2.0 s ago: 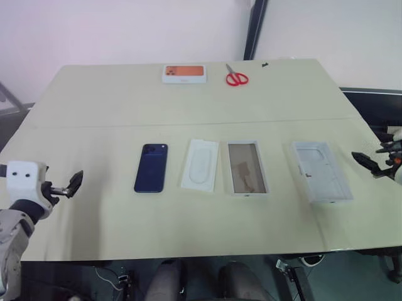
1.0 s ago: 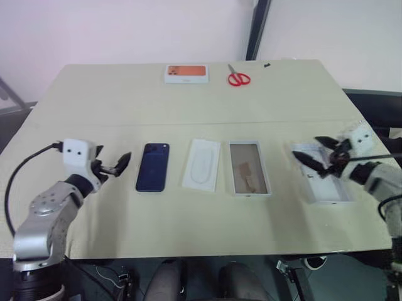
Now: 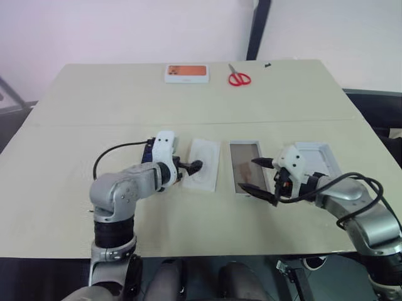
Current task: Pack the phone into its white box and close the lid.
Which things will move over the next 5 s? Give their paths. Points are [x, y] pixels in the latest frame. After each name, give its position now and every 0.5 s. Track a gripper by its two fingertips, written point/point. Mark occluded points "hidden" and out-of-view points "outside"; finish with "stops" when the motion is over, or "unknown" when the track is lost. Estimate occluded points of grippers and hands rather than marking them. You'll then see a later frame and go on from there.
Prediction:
white insert tray: [202, 164] [207, 164] [210, 162] [207, 151] [209, 144] [211, 144] [216, 147] [218, 147] [220, 152] [222, 156] [226, 163]
white box base: [249, 168] [251, 168] [252, 169] [252, 169] [252, 168] [252, 168] [249, 170] [235, 173] [231, 171] [227, 169] [227, 169]
left gripper: [202, 163]/[188, 167] [201, 165]/[194, 171] [199, 163]/[199, 169] [196, 153]/[195, 155] [197, 147]/[196, 149] [199, 146]/[199, 148] [205, 148]/[204, 150] [206, 149]/[206, 151] [208, 153]/[207, 155] [210, 157]/[209, 159] [214, 163]/[213, 165]
right gripper: [238, 184]/[251, 161] [237, 185]/[251, 161] [237, 190]/[249, 165] [241, 204]/[244, 179] [240, 194]/[241, 189] [234, 202]/[234, 185] [241, 202]/[241, 192] [229, 200]/[231, 194] [236, 202]/[237, 185] [242, 203]/[244, 176] [251, 195]/[255, 169]

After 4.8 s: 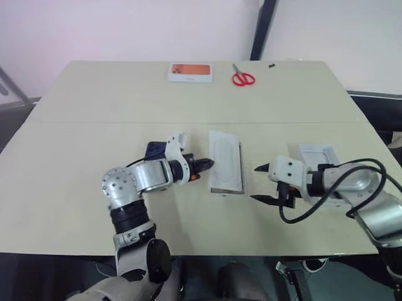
left gripper: [214, 162]/[213, 164] [214, 166]/[214, 167] [213, 167]/[213, 169] [205, 166]/[203, 169] [183, 171]/[168, 166] [174, 173]/[156, 161] [179, 182]/[165, 163] [180, 191]/[169, 169] [178, 192]/[167, 171] [166, 175]/[150, 160] [144, 158]/[124, 153]
right gripper: [250, 196]/[254, 170] [251, 194]/[257, 169] [251, 194]/[257, 169] [249, 188]/[257, 165] [239, 171]/[242, 163] [230, 160]/[230, 158] [224, 156]/[224, 154] [220, 155]/[221, 153] [220, 159]/[221, 156] [217, 156]/[217, 154] [208, 151]/[209, 149]

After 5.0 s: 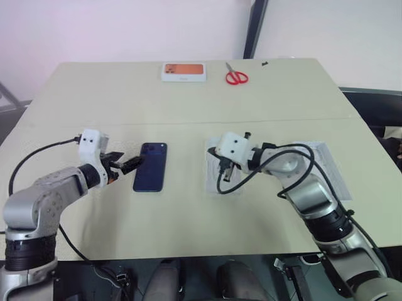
dark blue phone: [150, 167] [150, 167] [153, 167] [152, 166] [151, 166] [152, 164] [175, 153] [215, 146] [226, 158] [227, 159] [228, 163]
left gripper: [144, 158]/[124, 153] [144, 162]/[139, 164] [156, 166]/[145, 170] [161, 165]/[149, 171] [158, 164]/[151, 169] [155, 162]/[151, 166] [174, 151]/[173, 155] [213, 143]/[211, 147] [224, 154]/[222, 158] [225, 155]/[220, 162] [223, 154]/[218, 160]
right gripper: [208, 151]/[209, 149] [185, 165]/[185, 162] [171, 168]/[171, 165] [164, 170]/[164, 167] [166, 171]/[166, 168] [177, 166]/[178, 163] [207, 159]/[208, 157] [249, 158]/[249, 156] [263, 163]/[264, 161] [259, 170]/[259, 168] [257, 170]/[258, 168]

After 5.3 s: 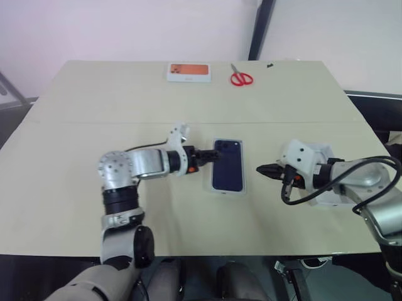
dark blue phone: [228, 165] [227, 165] [228, 165] [232, 166] [254, 174] [268, 176] [270, 178] [271, 179] [270, 179] [269, 179] [266, 178]
white box base: [228, 167] [227, 167] [229, 167] [232, 168] [254, 175] [268, 177] [270, 179] [271, 180] [270, 180] [269, 180] [267, 179]
white box lid with phone picture: [324, 174] [323, 174] [325, 174] [327, 176] [328, 176] [328, 176] [327, 176] [326, 175] [327, 174] [318, 170] [274, 140]
left gripper: [220, 154]/[217, 158] [169, 129]/[165, 132] [192, 159]/[190, 161] [215, 168]/[214, 170] [236, 176]/[235, 177] [250, 179]/[249, 181] [251, 182]/[250, 184] [247, 179]/[246, 181] [230, 163]/[228, 165] [231, 165]/[231, 167] [223, 156]/[221, 158]
right gripper: [256, 170]/[257, 168] [251, 164]/[252, 162] [254, 169]/[254, 167] [250, 173]/[251, 171] [272, 182]/[273, 180] [287, 185]/[288, 182] [289, 185]/[290, 183] [292, 184]/[296, 180] [303, 176]/[319, 165] [305, 179]/[307, 177] [265, 148]/[270, 150]

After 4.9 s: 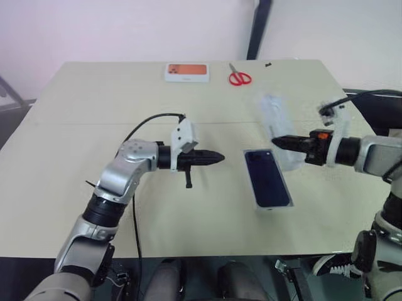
white box base: [267, 179] [265, 179] [265, 179] [266, 179] [266, 179] [266, 179] [270, 180] [271, 180] [274, 180] stops
white box lid with phone picture: [280, 132] [250, 171] [234, 162] [232, 168] [244, 169] [254, 168] [258, 168] [265, 167] [274, 176] [278, 178] [276, 180]
left gripper: [225, 157]/[224, 159] [214, 155]/[213, 157] [215, 157]/[214, 159] [219, 158]/[217, 160] [236, 163]/[235, 165] [247, 150]/[246, 152] [226, 162]/[225, 164] [245, 177]/[244, 179] [254, 186]/[253, 187] [258, 186]/[257, 187] [257, 190]/[256, 192]
right gripper: [271, 140]/[276, 143] [240, 177]/[245, 179] [226, 168]/[231, 170] [227, 167]/[233, 170] [250, 153]/[257, 154] [269, 151]/[287, 144] [282, 160]/[287, 156] [283, 165]/[285, 163] [295, 177]/[296, 176] [300, 184]/[301, 182] [298, 187]/[299, 185]

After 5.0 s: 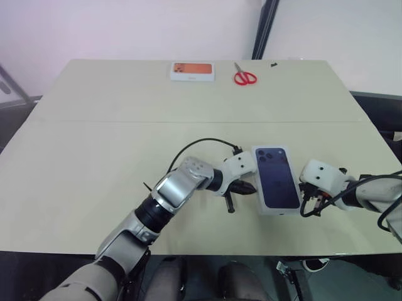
left gripper: [257, 190]/[256, 192] [251, 182]/[250, 184] [261, 163]/[259, 165] [263, 160]/[262, 162] [250, 168]/[249, 170] [247, 179]/[246, 181] [258, 174]/[257, 176] [258, 174]/[256, 176] [256, 173]/[255, 175] [254, 166]/[253, 168] [258, 160]/[256, 162]
right gripper: [298, 187]/[299, 185] [295, 181]/[296, 179] [285, 172]/[286, 170] [281, 169]/[282, 167] [287, 173]/[288, 171] [293, 177]/[293, 175] [296, 179]/[297, 177] [295, 176]/[296, 174] [293, 173]/[294, 171] [291, 173]/[291, 171] [289, 180]/[290, 179]

